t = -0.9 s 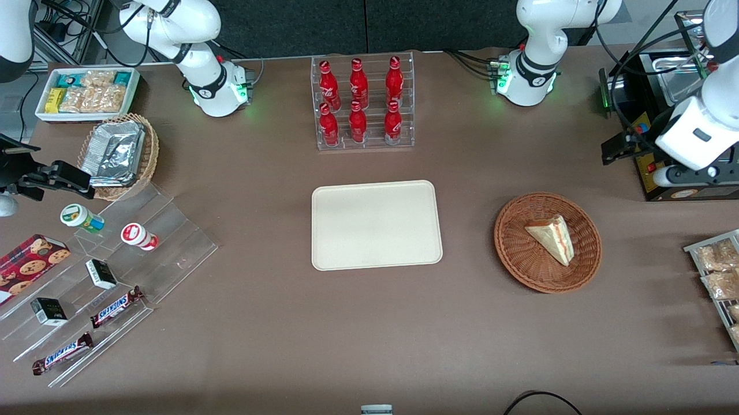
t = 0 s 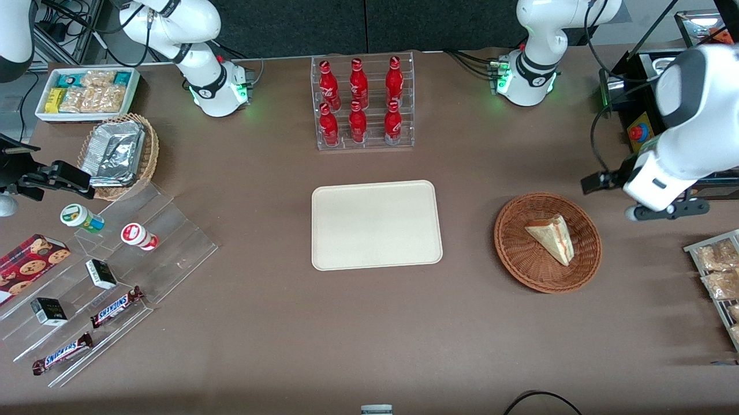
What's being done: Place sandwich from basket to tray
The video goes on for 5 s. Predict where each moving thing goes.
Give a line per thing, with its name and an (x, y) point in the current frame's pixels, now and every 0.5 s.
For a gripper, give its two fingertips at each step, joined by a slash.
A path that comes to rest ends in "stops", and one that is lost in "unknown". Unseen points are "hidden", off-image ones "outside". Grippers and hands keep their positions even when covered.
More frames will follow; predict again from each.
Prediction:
triangular sandwich: (552, 237) (552, 237) (552, 237) (552, 237) (552, 237) (556, 237) (531, 237) (479, 236) (424, 235) (390, 233) (380, 230)
gripper: (586, 189)/(626, 185) (569, 219)/(599, 202) (558, 232)/(582, 213) (551, 241)/(572, 221) (546, 237)/(562, 222) (554, 230)/(561, 224) (536, 228)/(541, 225) (478, 219)/(483, 218) (419, 220)/(425, 220) (386, 221)/(391, 221) (380, 217)/(385, 217)

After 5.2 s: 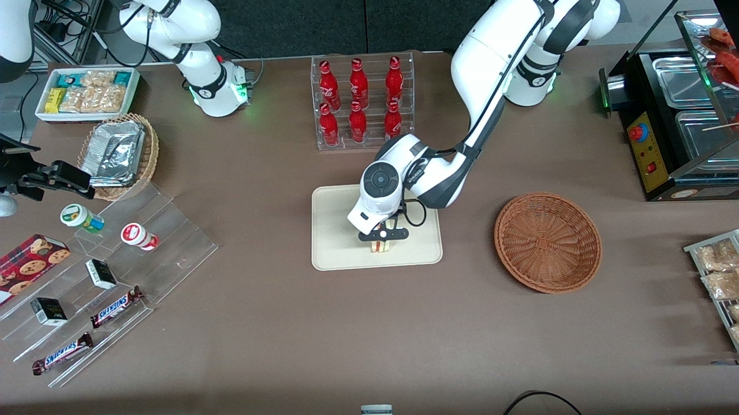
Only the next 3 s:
gripper: (380, 217)/(384, 216) (369, 217)/(393, 215) (368, 221)/(400, 221) (423, 233)/(458, 238) (486, 247)/(524, 247) (541, 234)/(581, 234) (575, 192)/(617, 189)

